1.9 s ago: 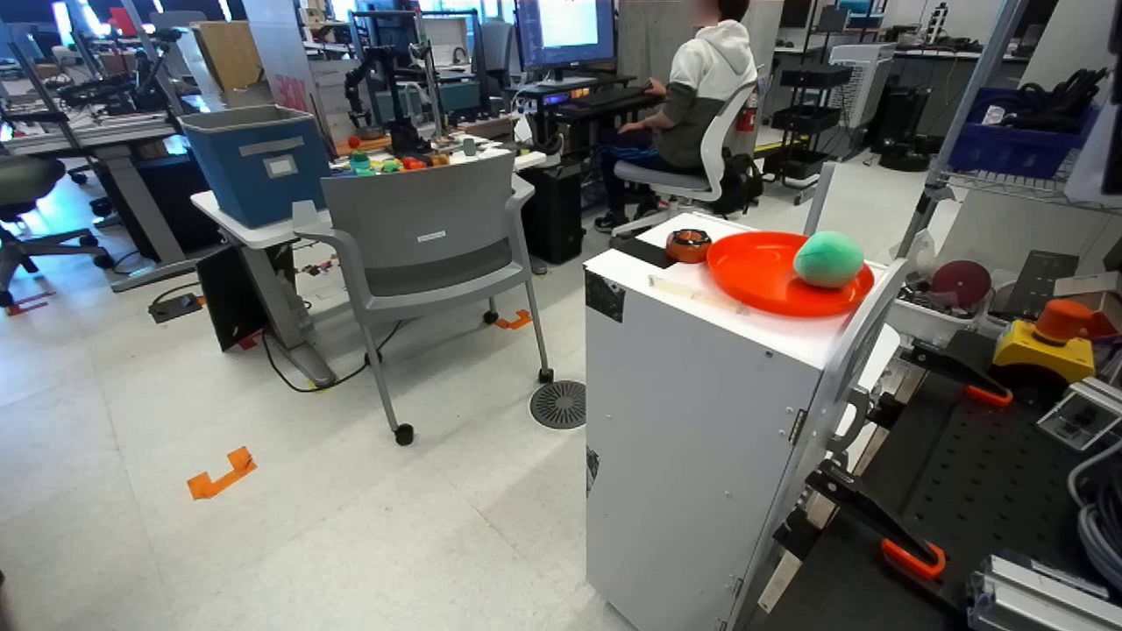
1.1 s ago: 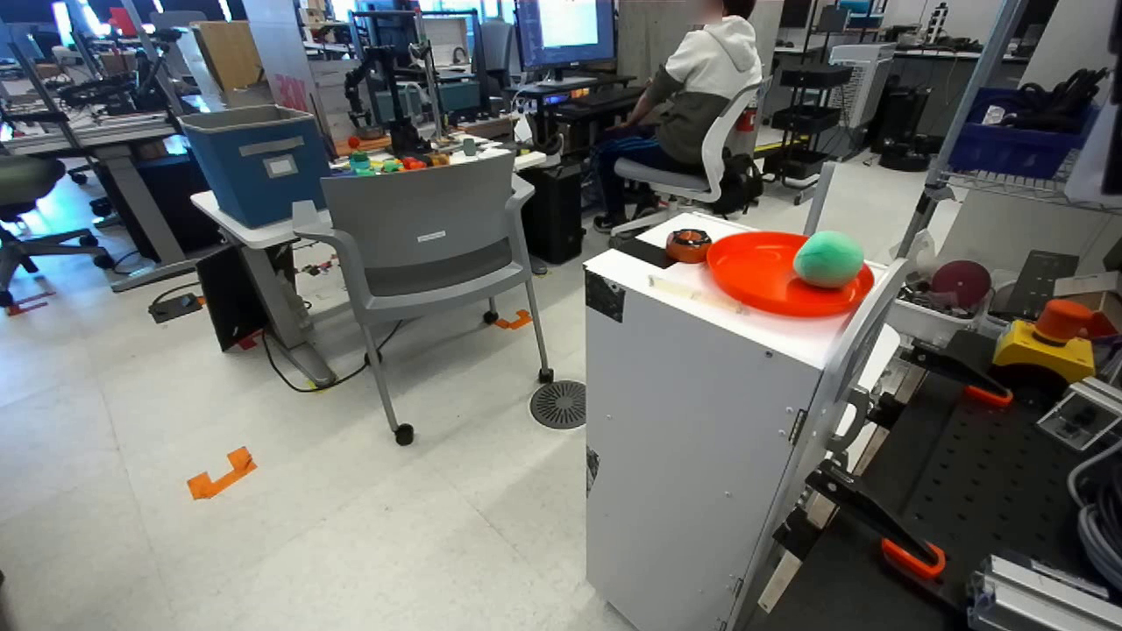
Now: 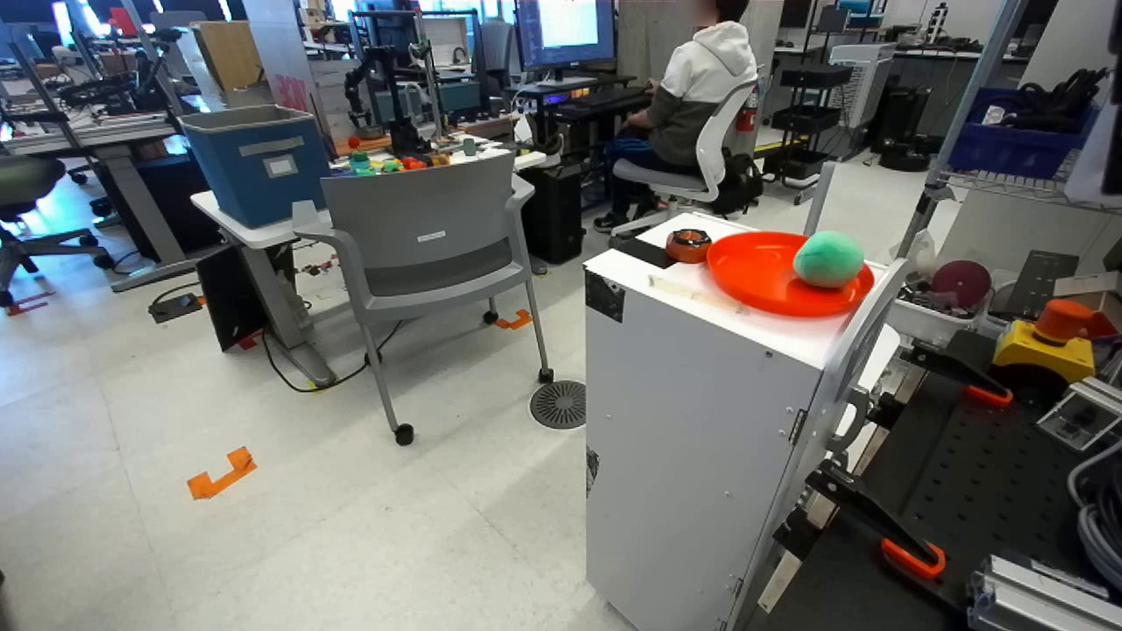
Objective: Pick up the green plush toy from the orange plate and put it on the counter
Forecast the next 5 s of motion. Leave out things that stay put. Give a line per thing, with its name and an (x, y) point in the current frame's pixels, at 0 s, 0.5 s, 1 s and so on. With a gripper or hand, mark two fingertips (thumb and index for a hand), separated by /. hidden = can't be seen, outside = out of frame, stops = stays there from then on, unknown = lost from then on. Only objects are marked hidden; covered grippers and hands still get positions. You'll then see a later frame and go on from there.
hand on the left: (626, 119)/(619, 124) (629, 88)/(624, 87) (580, 93)/(570, 93) (580, 93)/(570, 93) (582, 93)/(572, 93) (595, 93)/(586, 93) (596, 93)/(587, 93) (596, 93)/(587, 93) (591, 94)/(581, 95) stops

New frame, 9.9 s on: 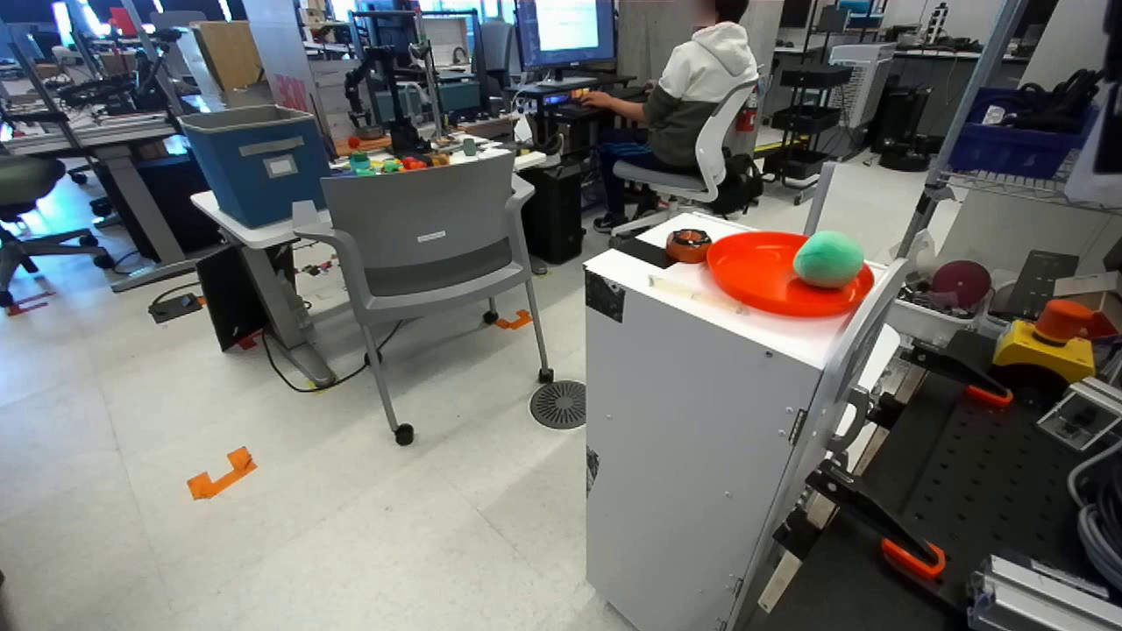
gripper: outside outside outside outside (1062, 24)/outside (1055, 19)/outside outside outside outside outside (957, 25)/(861, 6)

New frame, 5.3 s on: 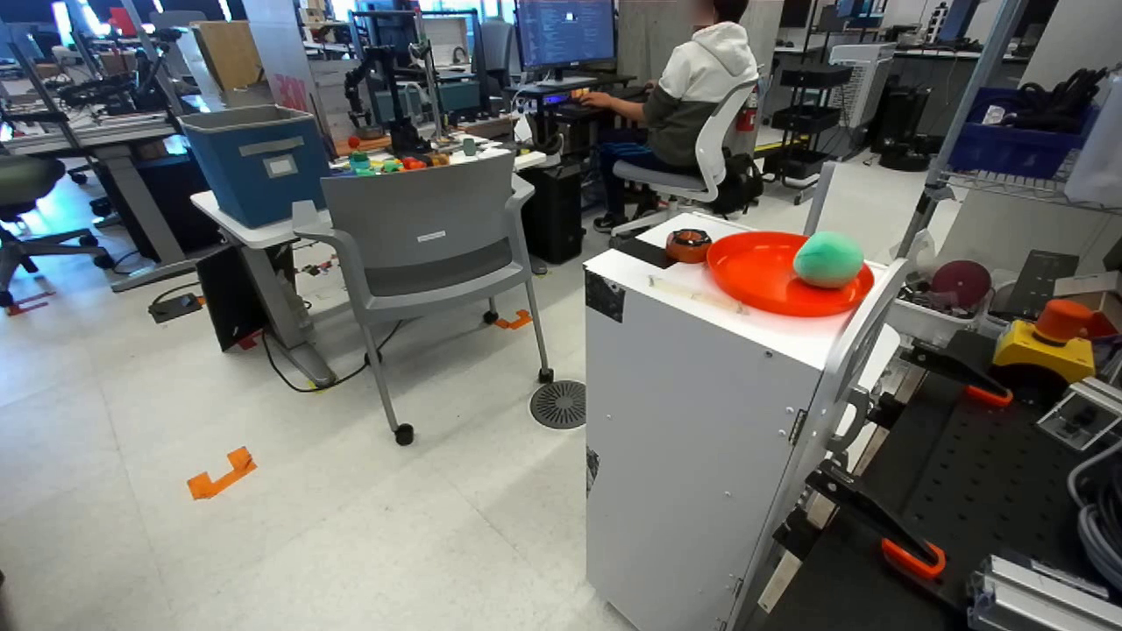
hand on the left: (584, 95)/(573, 96) (584, 95)/(573, 96) (584, 95)/(573, 96) (583, 94)/(572, 94) (603, 105)/(596, 110) (624, 126)/(621, 136) (626, 159)/(623, 172) (588, 154)/(582, 167) (521, 118)/(513, 130) (455, 83)/(443, 94) outside
hand on the right: outside outside outside outside (654, 67)/(647, 65) (636, 105)/(628, 109) (618, 146)/(609, 154) (577, 153)/(565, 162) (517, 144)/(500, 154) (456, 136)/(434, 146) (400, 85)/(383, 87)
gripper: (949, 38)/(854, 22) (951, 53)/(858, 42) (970, 51)/(875, 54) (959, 62)/(865, 66) (956, 73)/(863, 79) (952, 76)/(859, 83) (929, 94)/(841, 100) (910, 72)/(825, 68) (892, 73)/(809, 65) (879, 82)/(798, 72) (874, 108)/(794, 101)

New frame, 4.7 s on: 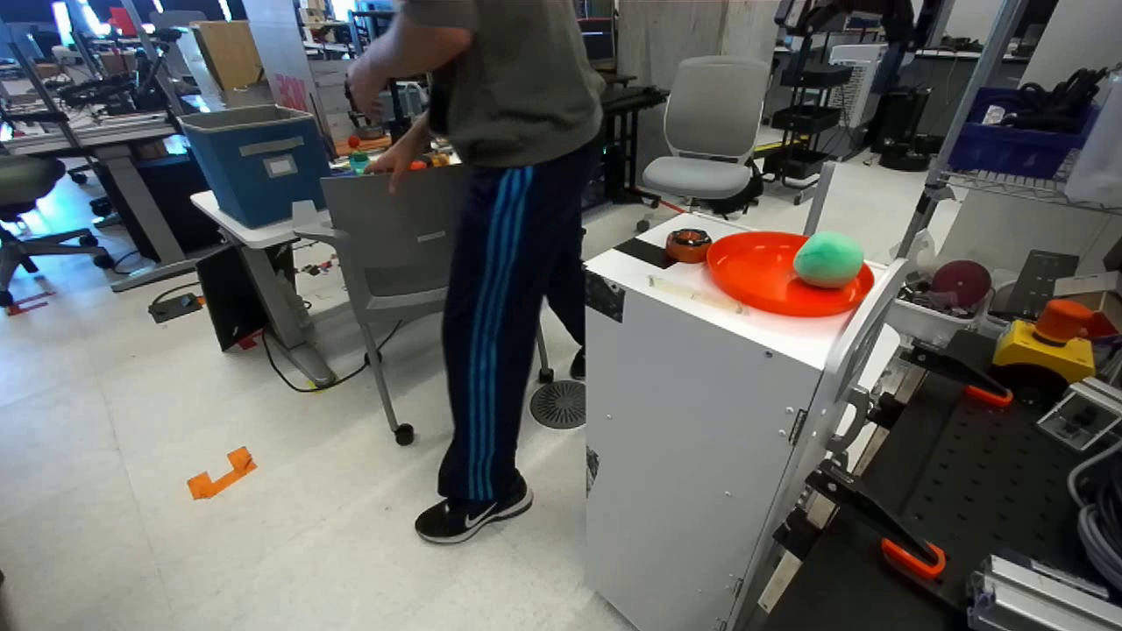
hand on the right: (393, 188)/(368, 172) (392, 10)/(381, 24) (192, 23)/(181, 38) (93, 88)/(86, 102) (120, 75)/(114, 90) (118, 74)/(111, 90) (111, 76)/(101, 92) (150, 69)/(150, 80) (204, 62)/(216, 67) (232, 78)/(245, 83) (261, 94)/(275, 98)
gripper: (876, 93)/(796, 84) (873, 118)/(794, 112) (874, 128)/(797, 126) (882, 129)/(806, 132) (899, 129)/(823, 133) (909, 135)/(833, 141) (937, 140)/(865, 158) (944, 142)/(875, 164) (922, 139)/(854, 152) stops

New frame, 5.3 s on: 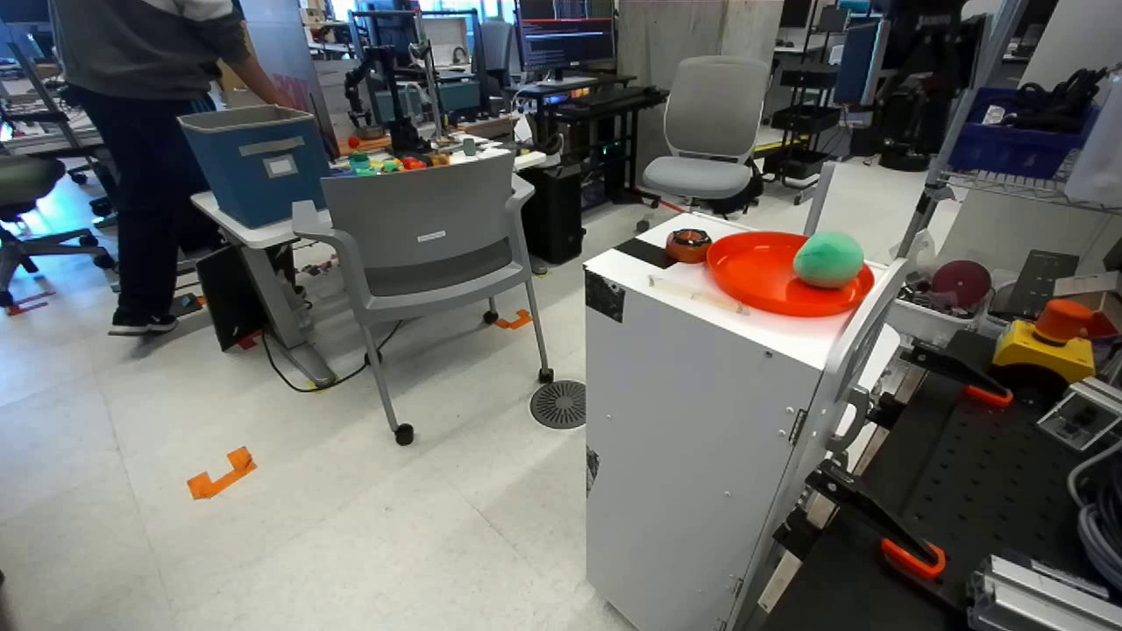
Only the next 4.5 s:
gripper: (928, 143)/(866, 156) (911, 142)/(853, 156) (901, 143)/(845, 161) (883, 158)/(831, 183) (865, 175)/(814, 202) (858, 176)/(808, 203) (849, 189)/(800, 216) (842, 207)/(794, 235) (838, 213)/(792, 242) (824, 230)/(777, 257)

